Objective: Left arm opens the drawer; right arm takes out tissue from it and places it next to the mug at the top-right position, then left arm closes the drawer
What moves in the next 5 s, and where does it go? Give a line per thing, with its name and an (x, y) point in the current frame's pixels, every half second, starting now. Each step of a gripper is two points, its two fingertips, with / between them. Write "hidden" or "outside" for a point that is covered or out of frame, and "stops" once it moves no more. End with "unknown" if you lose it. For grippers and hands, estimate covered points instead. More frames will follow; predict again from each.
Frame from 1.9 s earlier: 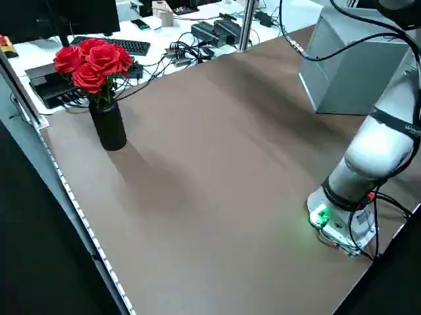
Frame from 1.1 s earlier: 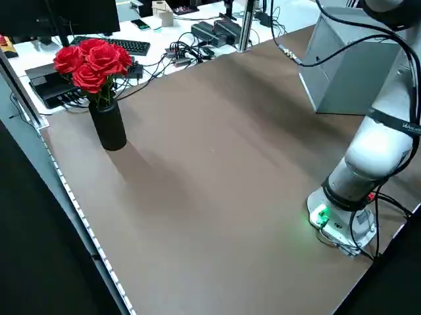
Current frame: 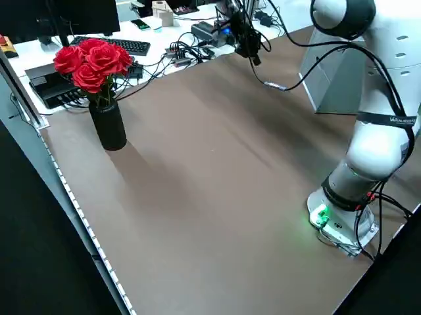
robot gripper: (258, 64)/(254, 58) (283, 63)/(279, 56) (298, 64)/(294, 56) (307, 65)/(304, 57) (317, 66)/(313, 58) (319, 66)/(315, 58) (320, 66)/(316, 58) (321, 66)/(318, 59) (323, 65)/(320, 60) stops

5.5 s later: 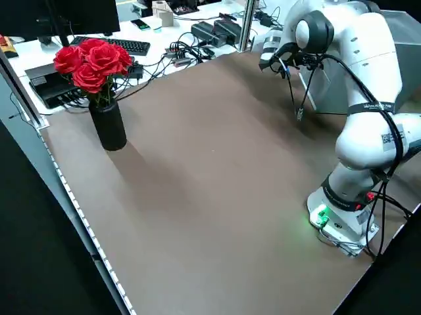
gray drawer: (342, 43) (343, 44) (343, 45) (341, 46) (338, 47) (325, 48) (315, 50) (309, 51) stops
robot gripper: (324, 65)/(323, 62) (325, 66)/(323, 64) (324, 68)/(323, 65) (319, 67)/(318, 65) (314, 67)/(312, 64) (295, 67)/(294, 64) (284, 66)/(283, 63) (276, 66)/(275, 62) (273, 68)/(270, 63) (264, 70)/(260, 63) (249, 68)/(246, 63)

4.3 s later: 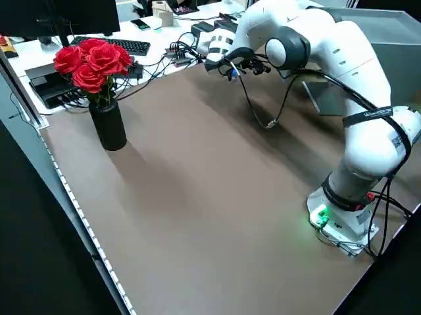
green tissue pack: hidden hidden hidden hidden (301, 44) (301, 44) (301, 44) (301, 44) (302, 43) (303, 43) (306, 33)
robot gripper: (270, 70)/(267, 63) (251, 70)/(247, 64) (260, 58)/(260, 55) (276, 42)/(282, 43) (292, 27)/(303, 31) (294, 29)/(306, 31) (294, 35)/(305, 34) (294, 39)/(305, 37) (296, 39)/(305, 35) (297, 39)/(305, 34) (302, 29)/(308, 25)

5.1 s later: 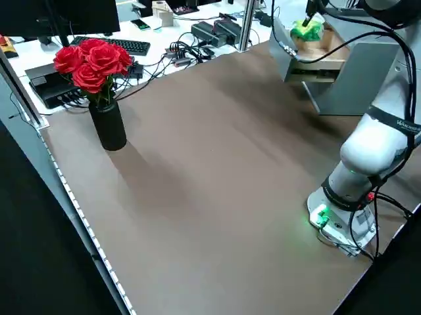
gray drawer: (307, 51) (307, 51) (307, 51) (307, 51) (307, 51) (307, 51) (317, 50) (327, 48) (340, 47) (343, 46) (346, 45)
robot gripper: (304, 26)/(309, 22) (275, 32)/(276, 27) (252, 37)/(248, 31) (262, 41)/(259, 36) (271, 44)/(268, 40) (278, 45)/(276, 42) (289, 45)/(287, 42) (300, 45)/(298, 41) (314, 43)/(312, 40) (318, 43)/(316, 40) (322, 43)/(320, 40)

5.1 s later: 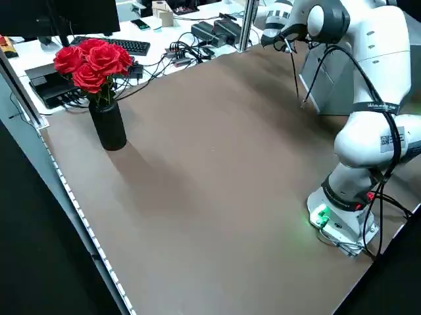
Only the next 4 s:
robot gripper: (322, 43)/(320, 40) (322, 43)/(320, 40) (319, 45)/(316, 41) (293, 38)/(290, 34) (263, 30)/(259, 25) outside outside outside outside

